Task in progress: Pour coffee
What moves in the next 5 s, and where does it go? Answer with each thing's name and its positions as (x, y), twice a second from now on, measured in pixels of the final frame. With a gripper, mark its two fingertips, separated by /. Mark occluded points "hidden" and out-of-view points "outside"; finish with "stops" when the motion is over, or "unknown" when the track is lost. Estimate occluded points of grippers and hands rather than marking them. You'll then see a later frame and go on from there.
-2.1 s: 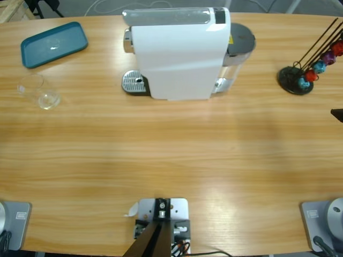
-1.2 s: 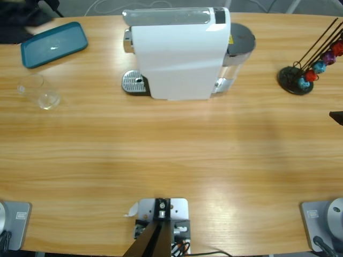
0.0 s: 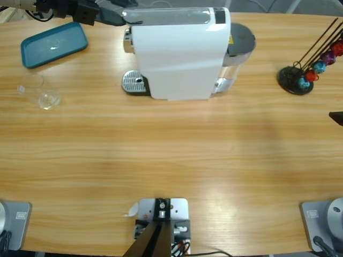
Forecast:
silver coffee machine lid: (166, 17) (167, 16) (201, 6) (207, 4) stops
blue coffee capsule: hidden hidden hidden hidden hidden hidden hidden (341, 34) hidden (247, 6) (187, 5)
robot's left gripper: (120, 11)/(120, 11) (118, 10)/(118, 10) outside outside (10, 60)/(35, 101) (16, 71)/(41, 113) (20, 71)/(45, 112) (21, 71)/(45, 112) (31, 75)/(55, 117) (6, 98)/(26, 143) outside
robot's right gripper: outside outside outside outside outside outside outside outside outside (275, 0)/(275, 0) outside

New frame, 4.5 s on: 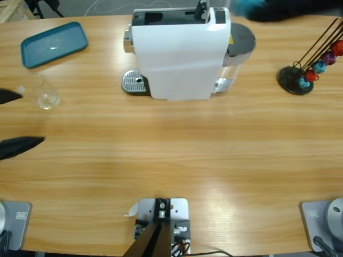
silver coffee machine lid: (207, 4) (207, 4) (207, 4) (207, 4) (207, 4) (207, 4) (207, 4) (207, 4) (202, 4) (195, 4) (178, 7)
blue coffee capsule: (247, 6) (187, 5) (140, 5) (145, 10) (150, 16) hidden hidden hidden hidden hidden hidden
robot's left gripper: (6, 98)/(26, 143) outside outside outside outside outside outside outside outside stops
robot's right gripper: (275, 0)/(275, 0) outside outside (156, 1)/(156, 1) (151, 25)/outside (146, 7)/(146, 7) (245, 62)/(245, 62) outside outside outside outside

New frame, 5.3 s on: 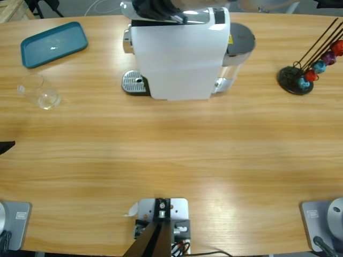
clear glass cup: (39, 92) (39, 92) (39, 92) (39, 92) (39, 92) (39, 92) (38, 92) (39, 92) (52, 92) (78, 74) (103, 70)
robot's left gripper: outside outside outside outside/(8, 88) outside/(29, 88) (4, 84)/(39, 86) (18, 89)/(49, 91) (37, 88)/(38, 88) (45, 89)/(45, 89) (78, 58)/(78, 58) (105, 67)/(105, 67)
robot's right gripper: (139, 6)/(139, 6) (121, 7)/(166, 16) outside (307, 165)/(326, 118) (327, 149)/outside (318, 143)/outside (318, 143)/outside (318, 143)/outside (319, 142)/outside (319, 141)/outside (322, 144)/outside

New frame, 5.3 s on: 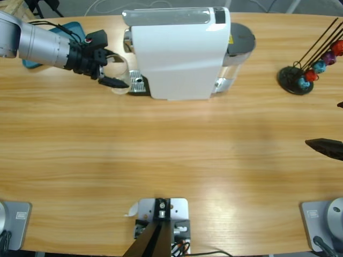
clear glass cup: (116, 74) (122, 66) (127, 68) (128, 69) stops
robot's left gripper: (118, 72)/(118, 72) (124, 61)/(124, 61) (129, 64)/(129, 64) (130, 63)/(130, 63) (131, 61)/(132, 66) (128, 51)/(135, 77) (99, 43)/(109, 73) (32, 55)/(55, 82) (46, 65)/(66, 93) (51, 60)/(72, 87) (57, 64)/(77, 91)
robot's right gripper: (322, 144)/outside (323, 145)/outside (323, 145)/outside (323, 145)/outside (323, 145)/outside (323, 145)/outside (323, 145)/outside (330, 29)/outside outside outside outside

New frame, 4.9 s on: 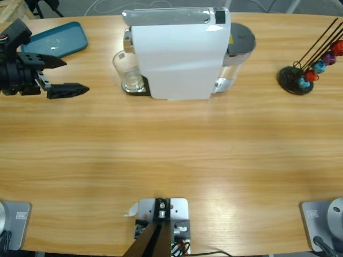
robot's left gripper: (55, 64)/(76, 90) (58, 66)/(78, 92) (58, 67)/(79, 92) (62, 70)/(82, 95) (63, 69)/(84, 93) (66, 69)/(86, 94) (63, 69)/(83, 95) (56, 67)/(77, 93) (59, 85)/(76, 114) (21, 79)/(42, 111) (2, 79)/(27, 110)
robot's right gripper: outside outside outside outside (211, 7)/outside outside outside (306, 105)/(334, 71) (319, 101)/outside (335, 112)/outside outside

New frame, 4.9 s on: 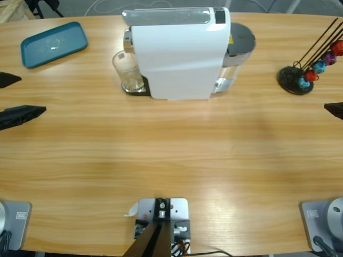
robot's left gripper: (4, 81)/(27, 113) (3, 81)/(28, 112) (2, 79)/(27, 111) (4, 80)/(29, 110) (4, 80)/(29, 110) (4, 77)/(30, 107) (4, 76)/(30, 107) (4, 76)/(30, 107) (4, 76)/(30, 107) (11, 84)/(29, 113) (31, 65)/(48, 100)
robot's right gripper: outside (340, 109)/outside (337, 117)/outside (338, 118)/outside (338, 118)/outside (338, 118)/outside (338, 118)/outside (338, 119)/outside (334, 122)/outside (330, 126)/outside (330, 126)/outside

